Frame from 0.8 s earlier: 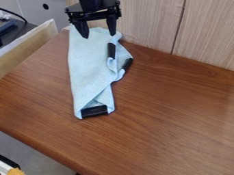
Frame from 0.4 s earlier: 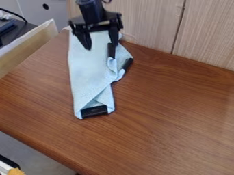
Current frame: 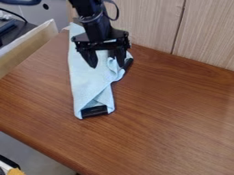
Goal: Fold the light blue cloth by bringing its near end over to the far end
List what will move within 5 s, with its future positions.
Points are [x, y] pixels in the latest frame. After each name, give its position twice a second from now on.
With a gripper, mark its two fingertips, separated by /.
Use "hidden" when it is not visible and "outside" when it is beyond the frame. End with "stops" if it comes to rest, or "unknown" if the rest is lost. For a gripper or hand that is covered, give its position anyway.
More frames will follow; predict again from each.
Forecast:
light blue cloth: [95, 68] [95, 68] [95, 68] [95, 68] [97, 69] [99, 59] [98, 54] [95, 52] [93, 51] stops
black robot gripper: [94, 68]/[121, 67] [78, 95]/[108, 97] [77, 107]/[100, 109] [79, 114]/[95, 116] [85, 119]/[94, 120] [95, 86]/[103, 88] [101, 46]/[108, 46] [99, 42]/[105, 41] [95, 42]/[100, 42] [89, 49]/[95, 49] [88, 51]/[95, 51]

